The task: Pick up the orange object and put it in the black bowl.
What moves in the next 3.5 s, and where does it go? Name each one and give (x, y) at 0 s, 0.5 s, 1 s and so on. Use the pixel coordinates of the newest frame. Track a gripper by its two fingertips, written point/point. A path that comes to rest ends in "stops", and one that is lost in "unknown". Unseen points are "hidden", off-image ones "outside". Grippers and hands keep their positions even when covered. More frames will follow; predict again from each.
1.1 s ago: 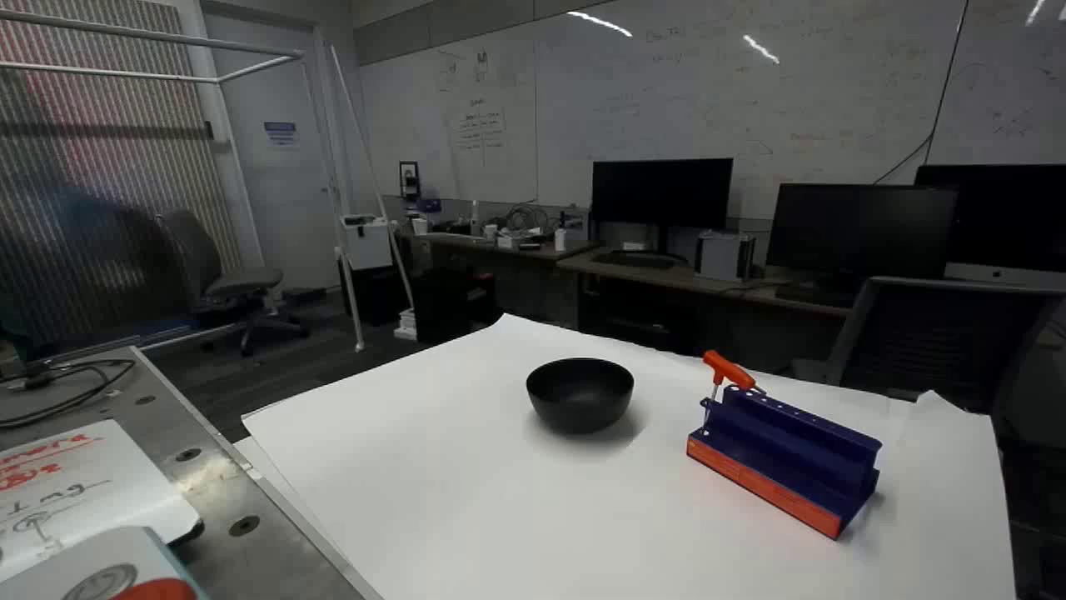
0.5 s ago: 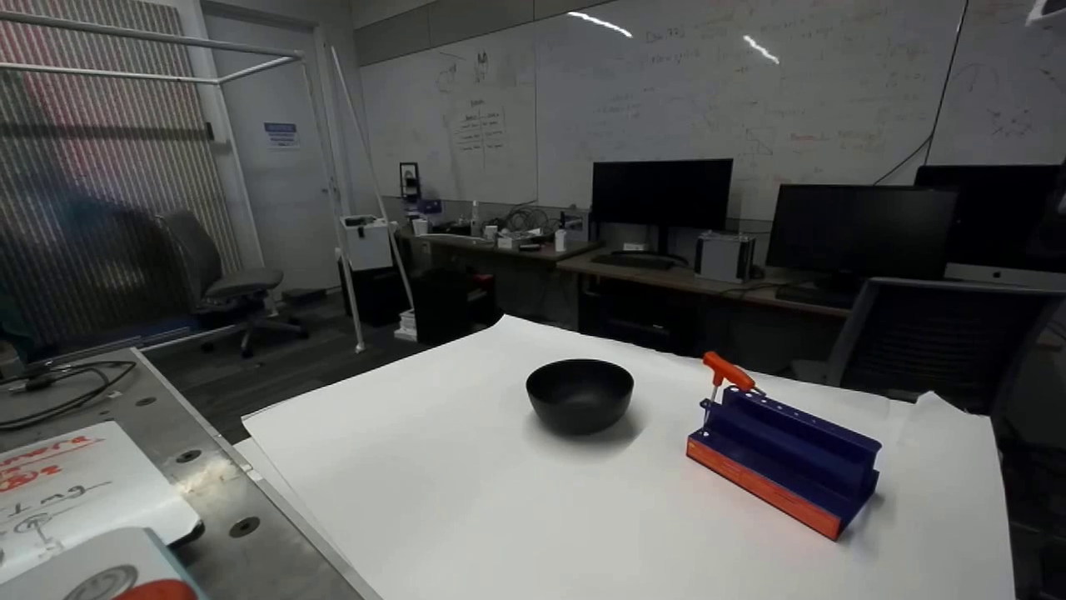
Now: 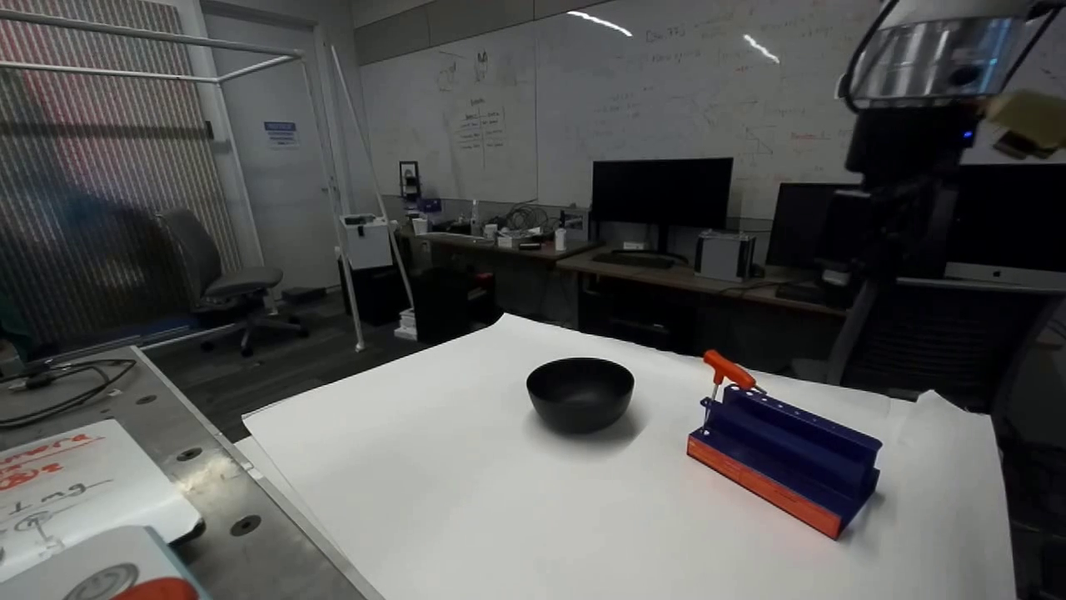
orange T-handle hex key: (725, 378) (726, 378) (729, 377) (736, 368) (723, 294) (662, 291) (620, 340) (611, 383)
gripper: (870, 290)/(827, 310) (754, 338)/(709, 354) (732, 368)/(701, 379) (726, 371)/(716, 375) (725, 290)/(715, 293) (649, 257)/(637, 256) (621, 353)/(610, 353) (614, 379)/(598, 378)

